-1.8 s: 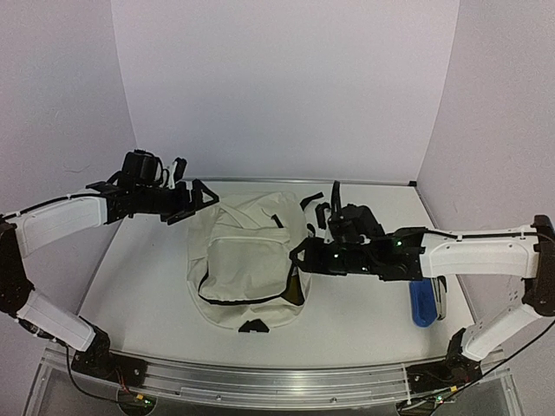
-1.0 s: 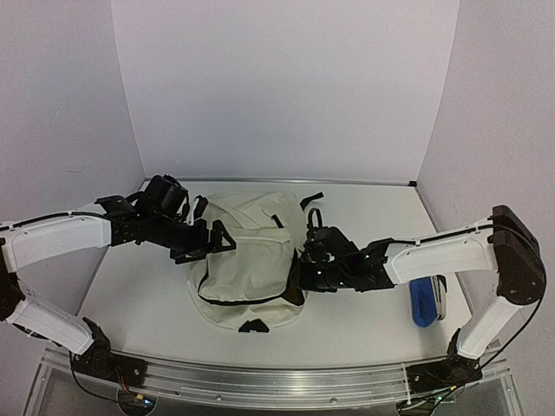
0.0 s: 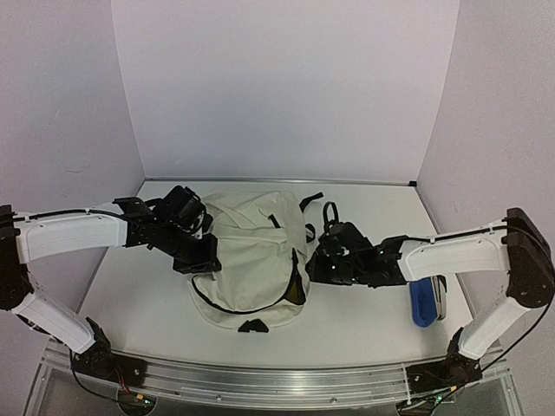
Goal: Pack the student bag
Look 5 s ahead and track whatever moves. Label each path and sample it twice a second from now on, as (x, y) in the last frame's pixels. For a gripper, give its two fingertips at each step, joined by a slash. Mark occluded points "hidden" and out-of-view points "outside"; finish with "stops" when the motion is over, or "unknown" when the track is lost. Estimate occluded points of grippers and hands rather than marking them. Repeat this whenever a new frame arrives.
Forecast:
cream backpack: (249, 259) (249, 259) (249, 259) (249, 259) (248, 259) (247, 258) (248, 259) (249, 259) (250, 259) (254, 258) (260, 249)
robot's left gripper: (219, 268)/(219, 268) (218, 268)/(218, 268) (218, 268)/(218, 268) (217, 268)/(218, 268) (215, 263)/(215, 262) (214, 262)/(215, 262) (218, 266)/(218, 266) (220, 266)/(220, 266) (224, 265)/(225, 265) (228, 263)/(229, 263) (233, 245)/(234, 245)
robot's right gripper: (307, 268)/(319, 269) (294, 260)/(304, 262) (294, 258)/(299, 259) (295, 258)/(296, 258) (300, 262)/(300, 262) (299, 269)/(299, 269) (298, 279)/(298, 279) (301, 299)/(301, 299) (295, 314)/(295, 314) (284, 328)/(284, 328) (279, 310)/(300, 311)

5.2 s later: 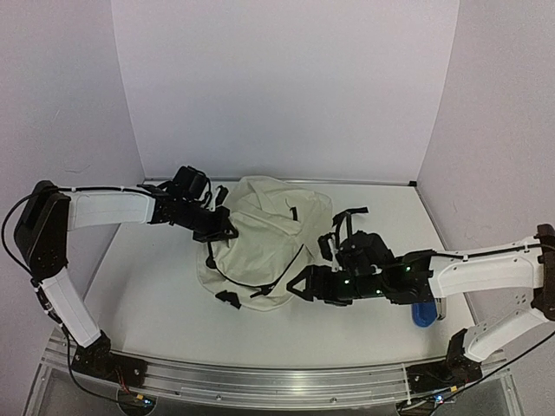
cream backpack: (264, 243) (268, 239) (269, 237) (269, 237) (269, 237) (269, 237) (270, 237) (272, 236) (273, 236) (279, 235) (284, 234)
robot's left gripper: (236, 235)/(237, 235) (224, 228)/(248, 227) (221, 271)/(238, 273) (243, 287)/(255, 288) (254, 288)/(264, 289) (259, 292)/(259, 292) (269, 292)/(269, 293) (269, 289)/(270, 289) (259, 273)/(259, 273) (248, 264)/(249, 264) (244, 253)/(244, 253)
robot's right gripper: (289, 287)/(311, 292) (310, 257)/(332, 268) (311, 259)/(332, 269) (311, 259)/(331, 269) (309, 260)/(330, 270) (297, 262)/(313, 270) (277, 270)/(291, 278) (281, 275)/(285, 277) (303, 260)/(303, 260) (320, 251)/(320, 252) (329, 245)/(329, 245)

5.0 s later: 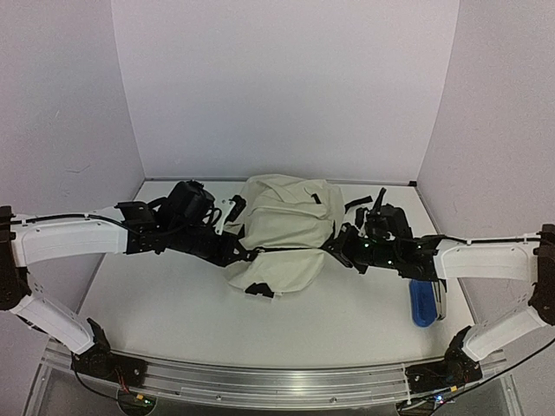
robot's left gripper: (244, 254)/(244, 254) (255, 248)/(256, 248) (266, 261)/(266, 261) (265, 267)/(265, 267) (263, 267)/(263, 267) (247, 263)/(247, 263) (241, 240)/(241, 240) (236, 230)/(236, 230) (239, 238)/(240, 238) stops
robot's right gripper: (328, 246)/(328, 246) (337, 234)/(341, 237) (342, 211)/(362, 210) (288, 268)/(309, 254) (275, 283)/(291, 268) (290, 268)/(290, 268) (320, 244)/(320, 244) (330, 243)/(338, 241) (285, 245)/(314, 229) (252, 258)/(274, 239) (258, 247)/(258, 247)

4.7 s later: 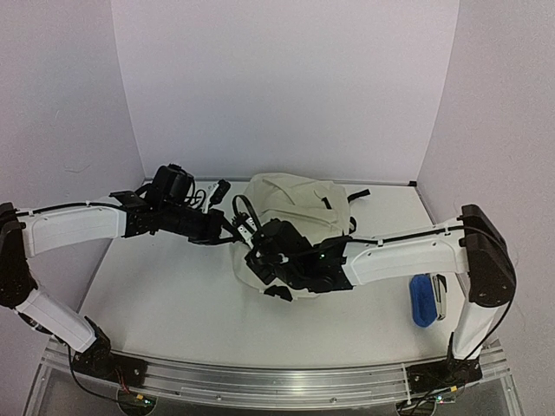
cream backpack: (290, 235) (292, 243) (293, 249) (295, 253) (296, 257) (296, 257) (294, 260) (294, 262) (286, 257) (268, 245) (268, 245)
robot's left gripper: (240, 237)/(240, 237) (240, 235)/(240, 235) (244, 237)/(244, 237) (240, 233)/(240, 233) (243, 239)/(243, 239) (239, 239)/(239, 239) (233, 246)/(233, 246) (241, 248)/(241, 248) (212, 231)/(213, 231) (184, 230)/(205, 218) (194, 258)/(208, 245)
robot's right gripper: (251, 253)/(265, 240) (264, 255)/(264, 254) (276, 271)/(276, 270) (282, 269)/(282, 269) (283, 276)/(283, 275) (283, 275)/(283, 275) (280, 279)/(280, 279) (278, 284)/(278, 284) (250, 291)/(279, 275) (291, 239)/(329, 234) (314, 209)/(343, 210)

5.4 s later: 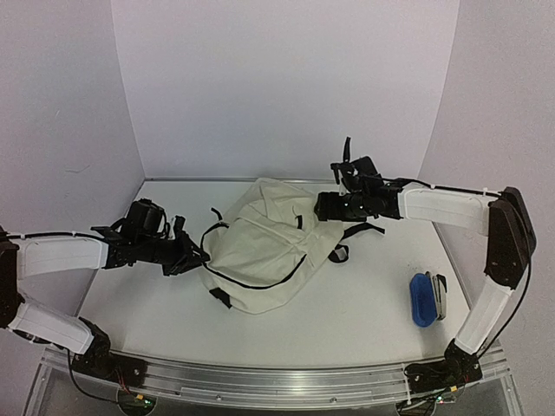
cream backpack: (268, 246) (269, 246) (268, 244) (267, 256) (266, 268) stops
robot's left gripper: (205, 260)/(208, 258) (204, 261)/(205, 261) (196, 245)/(197, 245) (208, 212)/(209, 212) (197, 209)/(216, 201) (173, 243)/(194, 230) (180, 259)/(192, 248) (184, 261)/(191, 254) (187, 259)/(189, 256) (186, 258)/(186, 258) (185, 259)/(185, 259)
robot's right gripper: (317, 209)/(344, 211) (309, 201)/(326, 198) (321, 208)/(321, 208) (311, 258)/(311, 258) (286, 269)/(300, 267) (262, 259)/(274, 259) (256, 263)/(267, 265) (254, 264)/(263, 266) (257, 266)/(259, 267) (265, 252)/(265, 252) (279, 233)/(279, 233)

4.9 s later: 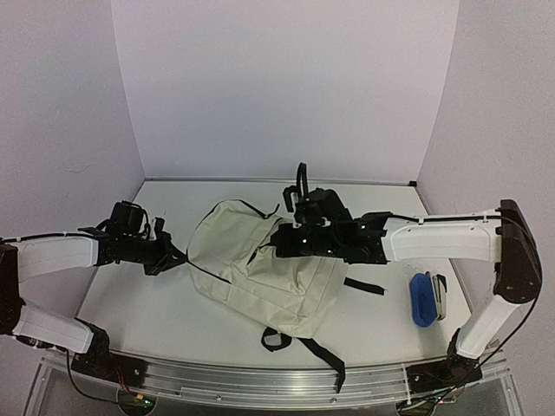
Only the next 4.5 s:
robot's left gripper: (185, 259)/(185, 258) (184, 258)/(185, 258) (187, 256)/(187, 256) (174, 243)/(190, 234) (224, 228)/(245, 225) (252, 231)/(268, 232) (258, 236)/(258, 236) (258, 236)/(258, 236) (255, 234)/(255, 234) (250, 232)/(250, 232)
robot's right gripper: (275, 238)/(275, 238) (282, 226)/(282, 226) (294, 211)/(294, 211) (302, 194)/(303, 194) (287, 212)/(295, 212) (289, 227)/(297, 228) (284, 225)/(291, 228) (277, 227)/(283, 231) (269, 226)/(272, 229) (272, 223)/(272, 223)

